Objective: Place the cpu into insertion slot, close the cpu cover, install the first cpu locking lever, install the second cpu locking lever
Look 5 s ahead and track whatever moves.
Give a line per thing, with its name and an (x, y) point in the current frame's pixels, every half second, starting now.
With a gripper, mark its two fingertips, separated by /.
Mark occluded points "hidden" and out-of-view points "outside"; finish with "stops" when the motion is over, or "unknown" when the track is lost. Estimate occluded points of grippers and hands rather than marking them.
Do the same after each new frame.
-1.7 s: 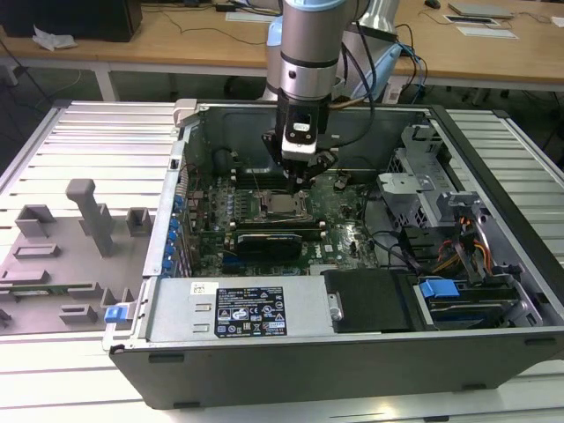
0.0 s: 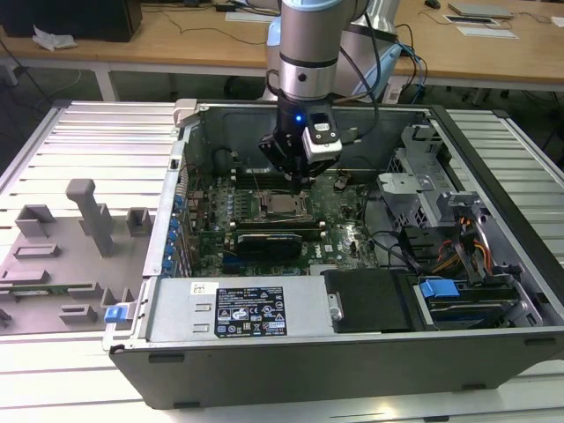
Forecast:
gripper: (296, 191)/(296, 191) (297, 191)/(297, 191) (296, 191)/(295, 191) (293, 193)/(292, 193) (292, 195)/(291, 195) (290, 195)/(290, 195) (284, 198)/(284, 198) (279, 200)/(279, 200) (275, 202)/(275, 202) (271, 205)/(271, 205) (269, 205)/(268, 205)

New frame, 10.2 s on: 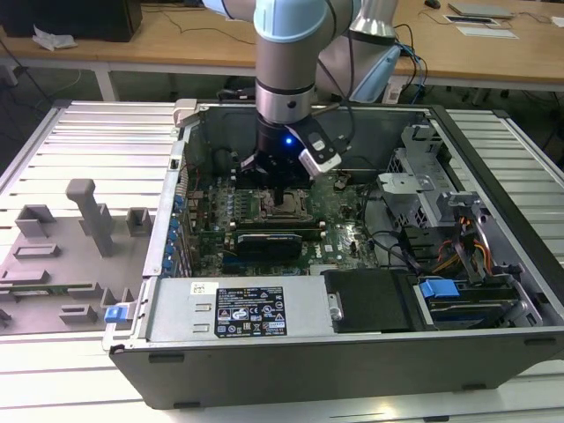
gripper: (281, 201)/(280, 201) (284, 201)/(283, 201) (284, 198)/(284, 198) (285, 192)/(284, 192) (285, 189)/(285, 189) (285, 189)/(285, 189) (285, 189)/(285, 189) (285, 188)/(285, 188) (286, 183)/(285, 183) (283, 183)/(283, 183) (275, 183)/(274, 183)

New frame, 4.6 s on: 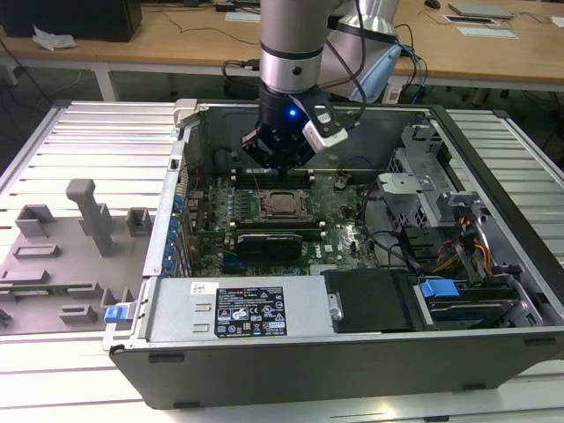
metal cpu locking lever: (256, 180) (256, 180) (256, 180) (256, 180) (256, 180) (256, 180) (256, 180) (258, 180) (266, 181) (273, 182) (279, 182)
gripper: (282, 183)/(281, 183) (271, 182)/(270, 182) (255, 181)/(255, 181) (247, 180)/(247, 180) (247, 176)/(247, 176) (244, 173)/(244, 173) (244, 168)/(244, 168) (244, 164)/(244, 164) (247, 164)/(247, 164) (256, 165)/(256, 165) (265, 166)/(265, 166)

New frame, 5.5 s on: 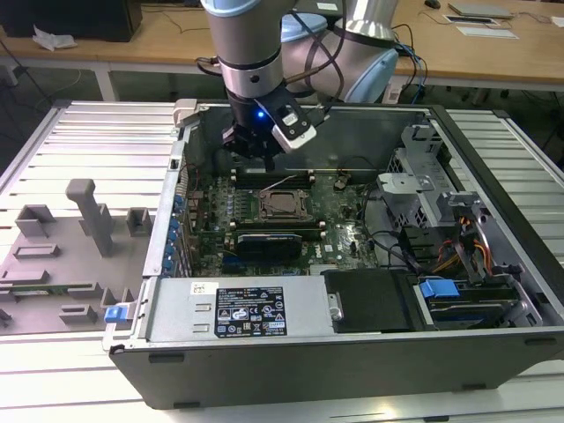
gripper: (268, 167)/(268, 167) (278, 167)/(277, 167) (279, 164)/(279, 164) (279, 166)/(279, 166) (281, 172)/(280, 172) (282, 176)/(282, 176) (282, 173)/(282, 173) (285, 177)/(285, 177) stops

